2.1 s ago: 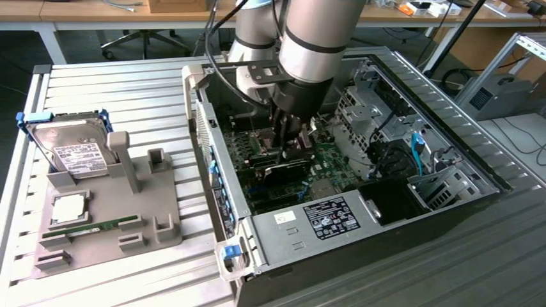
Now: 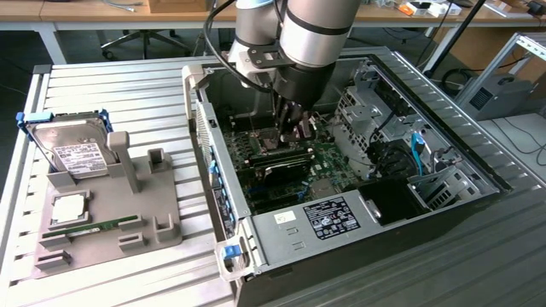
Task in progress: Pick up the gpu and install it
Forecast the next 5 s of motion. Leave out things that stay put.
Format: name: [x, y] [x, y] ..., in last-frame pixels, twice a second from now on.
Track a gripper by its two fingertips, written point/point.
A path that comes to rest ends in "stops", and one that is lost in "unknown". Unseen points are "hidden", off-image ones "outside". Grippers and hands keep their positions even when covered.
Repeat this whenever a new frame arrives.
gripper: [280, 140]/[281, 144] [275, 146]/[275, 146] [271, 151]/[271, 151] [271, 153]/[271, 153] [270, 156]/[270, 156] [272, 157]/[272, 157] [273, 158]/[273, 158] stops

